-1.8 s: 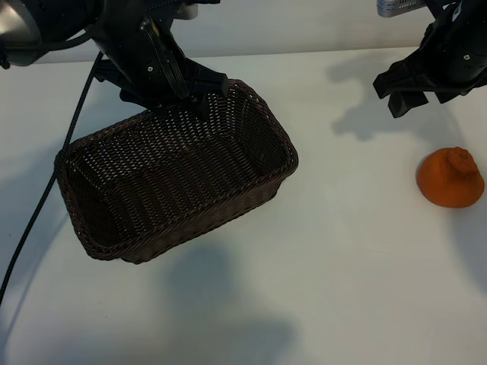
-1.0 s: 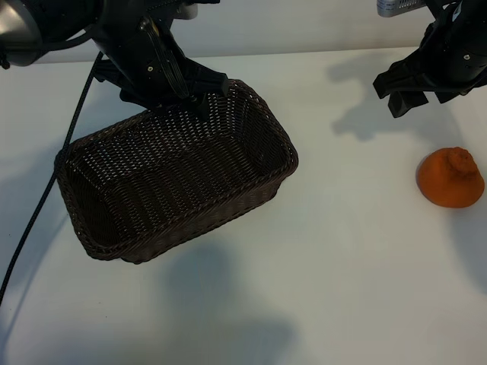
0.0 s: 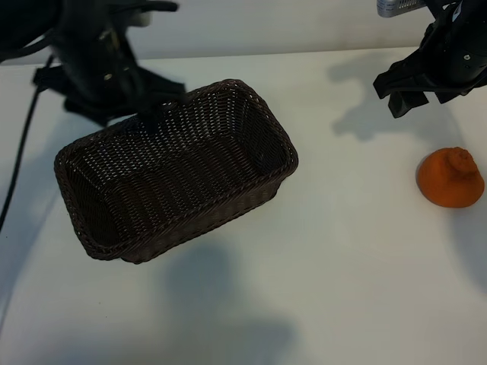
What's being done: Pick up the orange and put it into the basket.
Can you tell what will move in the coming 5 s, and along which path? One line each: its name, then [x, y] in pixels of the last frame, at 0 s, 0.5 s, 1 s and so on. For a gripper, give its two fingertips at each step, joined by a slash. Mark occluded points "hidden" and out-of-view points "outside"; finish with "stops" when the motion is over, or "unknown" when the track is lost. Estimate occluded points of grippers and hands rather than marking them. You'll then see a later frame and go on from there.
dark brown wicker basket: [177, 170] [177, 170] [177, 170] [177, 170] [182, 170] [186, 169] [186, 167] [186, 165] [191, 147] [215, 119] [257, 115]
robot's left gripper: [114, 120]/[156, 125] [31, 184]/[76, 176] [57, 197]/[97, 183] [79, 211]/[116, 196] [95, 223]/[130, 209] [107, 218]/[131, 208] [102, 208]/[127, 199] [89, 178]/[107, 167] [98, 156]/[114, 144] [111, 109]/[128, 98] [178, 119]/[194, 110]

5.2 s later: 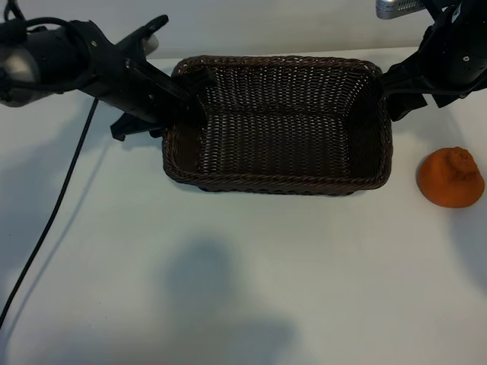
dark brown wicker basket: [278, 125] [276, 125] [275, 129] [277, 133] stops
robot's left gripper: [193, 127]/[209, 117] [192, 127]/[208, 118] [189, 130]/[206, 122] [193, 140]/[208, 131] [194, 144]/[210, 135] [191, 144]/[213, 132] [166, 123]/[200, 110] [116, 78]/[155, 75] [4, 63]/[47, 58] outside outside

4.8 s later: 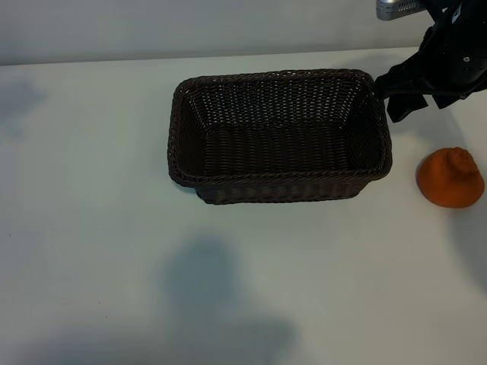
robot's right gripper: [396, 115]/[435, 104] [396, 115]/[435, 104] [397, 115]/[435, 104] [397, 117]/[436, 106] [397, 117]/[436, 106] [391, 108]/[429, 97] [411, 101]/[452, 93] [467, 120]/outside [451, 155]/outside [445, 160]/[482, 160] [447, 173]/[453, 173]

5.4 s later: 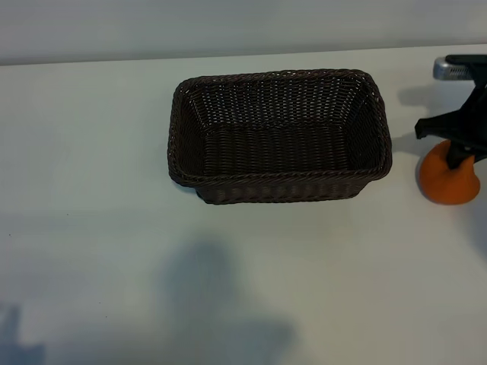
orange: [449, 173] [474, 95] [446, 79] [356, 94] [315, 103] [311, 140] [311, 148] stops
robot's right gripper: [453, 164]/[458, 164] [485, 77]/outside [457, 64]/[463, 64] [352, 79]/[357, 78] [309, 86]/[313, 85] [307, 137]/[311, 136] [304, 142]/[318, 137] [290, 121]/[326, 111] [327, 56]/[363, 44] [460, 25]/outside outside

